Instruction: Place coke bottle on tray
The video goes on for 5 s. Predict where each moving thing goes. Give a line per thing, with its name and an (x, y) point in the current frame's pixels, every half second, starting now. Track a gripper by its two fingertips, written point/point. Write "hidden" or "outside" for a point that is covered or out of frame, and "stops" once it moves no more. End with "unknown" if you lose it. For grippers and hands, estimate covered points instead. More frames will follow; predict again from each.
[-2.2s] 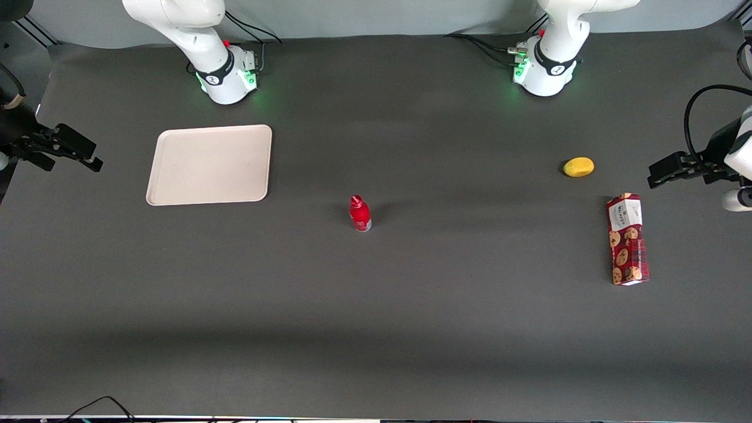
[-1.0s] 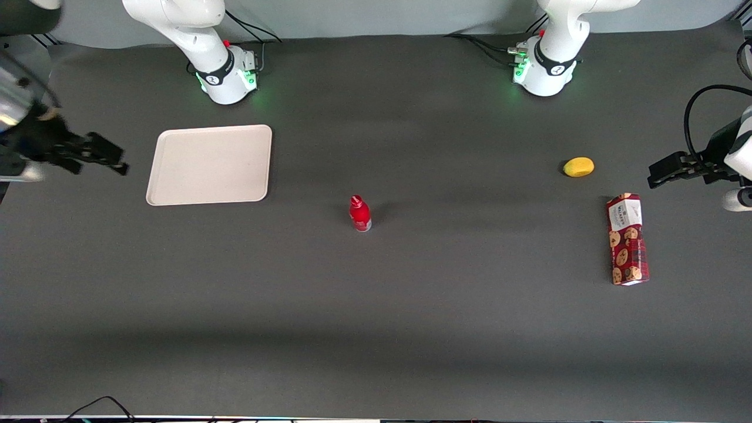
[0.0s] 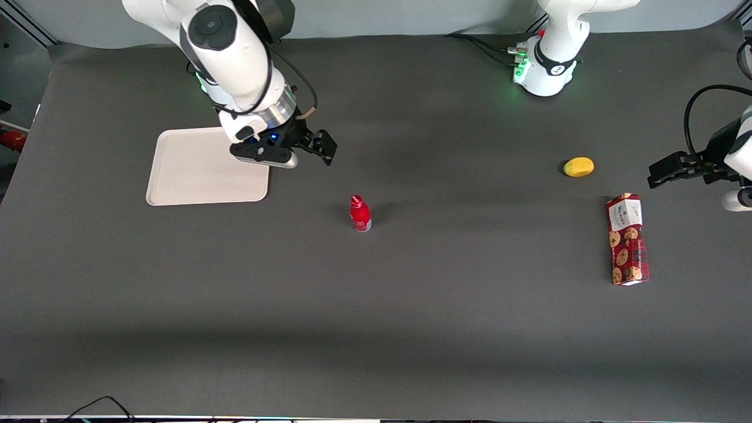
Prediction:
red coke bottle: (360, 214) (360, 214) (360, 214) (360, 214) (360, 214) (360, 214) (360, 214) (359, 213) (355, 212) (330, 205) (273, 190)
gripper: (294, 157)/(329, 162) (323, 169)/(359, 172) (331, 188)/(366, 185) (337, 198)/(371, 195) (339, 201)/(372, 197) (338, 208)/(371, 204) (342, 208)/(374, 205) (351, 208)/(368, 206) (346, 208)/(362, 206) (324, 179)/(344, 181) (260, 178)/(281, 179)

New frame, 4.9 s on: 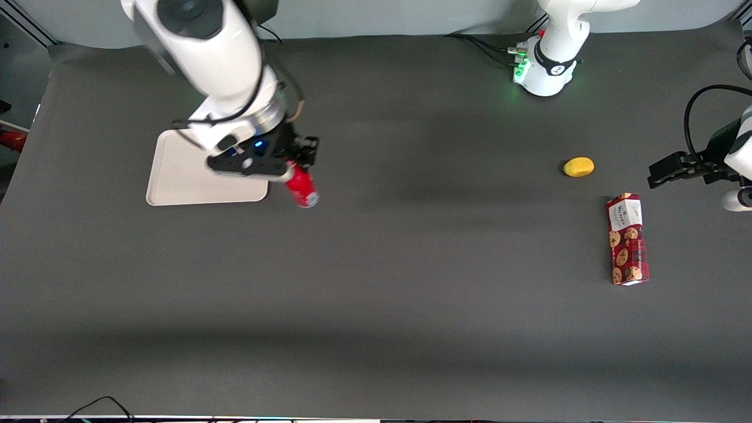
red coke bottle: (298, 183) (183, 214) (151, 200) (120, 186) (102, 174) (130, 172) (142, 171) (152, 174) stops
gripper: (284, 167)/(305, 169) (165, 203)/(186, 203) (83, 205)/(104, 203) (66, 182)/(84, 180) (85, 164)/(101, 164) (114, 164)/(129, 164) (127, 163)/(141, 162) (135, 166)/(149, 165) (133, 167)/(152, 166) (112, 169)/(141, 168) (41, 163)/(81, 161)

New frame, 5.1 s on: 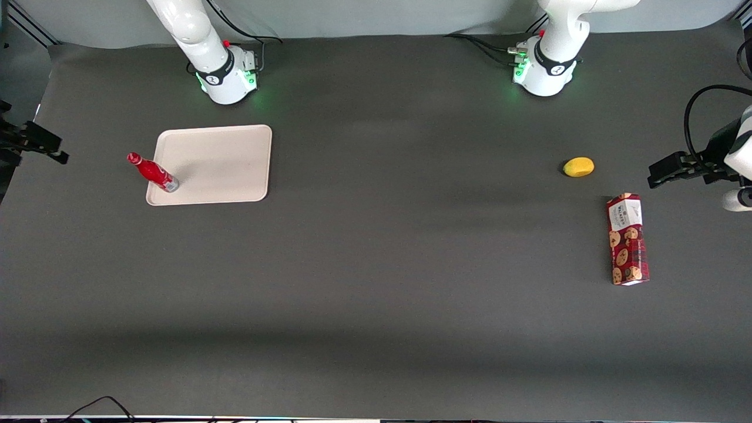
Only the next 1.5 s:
gripper: (24, 163)/(67, 161) (25, 177)/(74, 177) (58, 190)/(103, 190) (56, 177)/(100, 177)

